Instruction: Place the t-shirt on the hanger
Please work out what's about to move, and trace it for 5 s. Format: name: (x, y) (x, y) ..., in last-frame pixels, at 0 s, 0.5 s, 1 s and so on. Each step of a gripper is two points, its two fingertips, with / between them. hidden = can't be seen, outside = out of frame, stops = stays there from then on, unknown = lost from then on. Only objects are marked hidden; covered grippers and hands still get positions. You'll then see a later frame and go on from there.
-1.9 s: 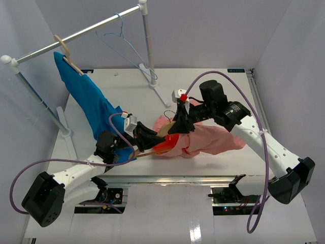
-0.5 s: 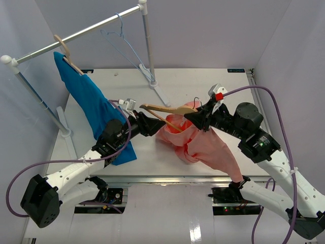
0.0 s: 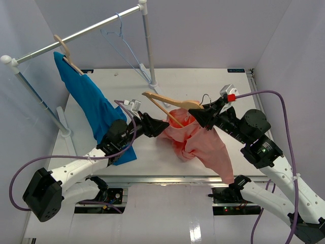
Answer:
pink t-shirt: (198, 141) (198, 141) (198, 141) (199, 141) (198, 141) (198, 142) (197, 141) (195, 140) (194, 139) (188, 136) (187, 138)
wooden hanger with metal hook: (189, 113) (190, 114) (190, 115) (197, 117) (200, 124) (203, 128) (202, 127) (199, 129) (191, 122) (186, 118) (185, 125)
robot's left gripper: (163, 122)/(169, 123) (165, 119)/(171, 120) (166, 118)/(171, 119) (163, 112)/(163, 112) (160, 99)/(160, 99) (157, 99)/(157, 99) (156, 95)/(156, 95) (154, 93)/(154, 93) (155, 92)/(155, 92) (172, 103)/(172, 103) (168, 109)/(174, 114)
robot's right gripper: (189, 109)/(191, 107) (190, 110)/(192, 108) (189, 111)/(191, 109) (197, 113)/(200, 111) (204, 123)/(207, 121) (208, 126)/(210, 124) (207, 127)/(209, 124) (204, 129)/(206, 126) (197, 122)/(199, 119) (185, 118)/(187, 116) (182, 121)/(184, 119)

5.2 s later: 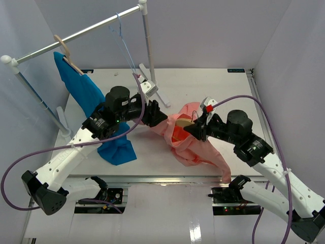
pink t-shirt: (186, 139) (183, 144) (182, 147) (182, 150) (183, 151) (183, 151) (180, 150) (178, 149) (177, 150) (179, 151) (181, 150)
wooden hanger with metal hook: (184, 129) (182, 137) (179, 141) (179, 142) (179, 142) (180, 141) (183, 137) (182, 136) (181, 137) (183, 136) (186, 133)
robot's left gripper: (160, 109)/(167, 116) (160, 123)/(162, 134) (165, 131)/(165, 142) (167, 145)/(167, 147) (168, 146)/(168, 147) (170, 144)/(170, 145) (169, 140)/(169, 141) (166, 139)/(166, 140) (165, 141)/(165, 142) (166, 139)/(166, 141) (167, 134)/(167, 137)
robot's right gripper: (184, 127)/(185, 125) (185, 136)/(186, 133) (181, 140)/(182, 137) (179, 141)/(180, 138) (178, 141)/(178, 138) (180, 138)/(181, 135) (186, 134)/(190, 126) (190, 132)/(196, 123) (186, 133)/(191, 117) (176, 132)/(176, 120) (176, 128)/(176, 126)

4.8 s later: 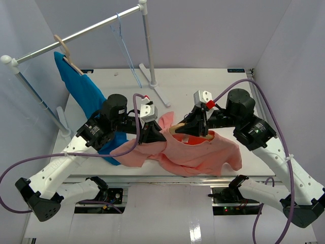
pink t-shirt: (181, 151) (180, 149) (184, 147) (193, 138) (193, 141) (189, 147) (186, 151) (182, 149) (174, 150) (168, 150) (168, 150)
wooden hanger with metal hook: (185, 134) (187, 131) (190, 127) (196, 116) (194, 116) (188, 124) (183, 129) (182, 126) (177, 126) (174, 127) (174, 126)
robot's left gripper: (167, 137)/(167, 139) (163, 127)/(164, 131) (156, 122)/(158, 130) (135, 109)/(142, 117) (138, 108)/(145, 117) (167, 118)/(169, 129) (176, 131)/(176, 131) (174, 126)/(174, 127) (167, 126)/(168, 127) (164, 127)/(164, 127) (163, 125)/(163, 126)
robot's right gripper: (175, 130)/(174, 127) (178, 124)/(178, 121) (180, 121)/(181, 119) (189, 103)/(190, 101) (184, 111)/(185, 109) (177, 124)/(177, 121) (175, 127)/(175, 125) (178, 129)/(181, 116) (180, 130)/(184, 117) (182, 129)/(184, 123) (184, 127)/(185, 122)

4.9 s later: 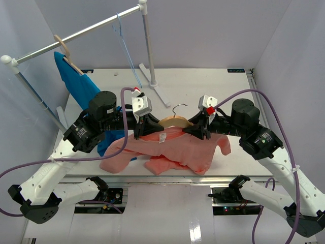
pink t-shirt: (168, 150) (169, 149) (168, 147) (165, 145) (165, 146) (164, 149) (163, 152) (165, 154) (170, 151) (175, 148) (176, 148)
wooden hanger with metal hook: (174, 126) (174, 124) (172, 123) (166, 121) (163, 124) (163, 126) (166, 130) (168, 132) (173, 131) (178, 129) (180, 129)
robot's left gripper: (163, 126)/(163, 126) (163, 123)/(163, 124) (162, 123)/(162, 124) (155, 123)/(155, 124) (153, 126)/(154, 127) (154, 128)/(154, 128) (157, 131)/(157, 132) (160, 134)/(160, 134) (157, 129)/(158, 134) (145, 123)/(149, 131) (145, 124)/(148, 132)
robot's right gripper: (183, 128)/(185, 122) (185, 124)/(189, 117) (186, 124)/(191, 116) (190, 120)/(198, 108) (194, 113)/(203, 101) (186, 118)/(190, 108) (184, 133)/(182, 113) (168, 142)/(165, 124) (163, 131)/(163, 129) (169, 126)/(169, 124) (172, 126)/(172, 123)

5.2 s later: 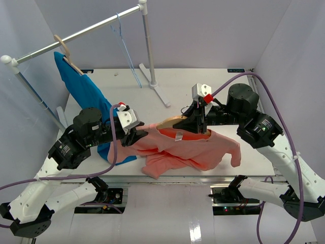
pink t-shirt: (176, 148) (177, 148) (175, 150) (172, 152) (168, 153) (158, 148) (149, 143) (151, 133) (147, 124) (143, 116) (136, 108)
wooden hanger with metal hook: (181, 129) (182, 129) (179, 129) (175, 131) (170, 131) (150, 122) (130, 112) (132, 93) (125, 81) (116, 72) (104, 64)
robot's left gripper: (144, 123)/(148, 131) (145, 124)/(148, 132) (157, 118)/(158, 130) (169, 127)/(169, 132) (163, 138)/(163, 139) (143, 130)/(143, 131) (125, 122)/(126, 122) (131, 100)/(132, 99) (122, 81)/(123, 81) (114, 77)/(115, 77) (104, 67)/(105, 67)
robot's right gripper: (173, 126)/(173, 123) (174, 126)/(174, 123) (171, 128)/(171, 125) (168, 129)/(168, 127) (169, 136)/(171, 118) (185, 129)/(195, 108) (195, 131)/(206, 110) (194, 135)/(205, 114) (194, 135)/(205, 114) (196, 136)/(207, 115) (192, 136)/(203, 116)

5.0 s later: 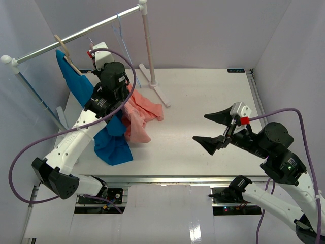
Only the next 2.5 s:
pink t-shirt: (136, 108) (132, 105) (129, 103) (126, 100) (120, 94) (116, 90)
wooden hanger with metal hook: (104, 64) (100, 60) (96, 56) stops
robot's left gripper: (104, 67)/(105, 67) (97, 59)/(98, 59) (95, 60)/(95, 59) (96, 65)/(114, 59) (132, 75)/(148, 76) (155, 114)/(169, 120)
robot's right gripper: (192, 136)/(203, 116) (191, 136)/(202, 117) (193, 138)/(203, 118) (192, 139)/(202, 119) (186, 136)/(195, 119) (187, 129)/(200, 117)

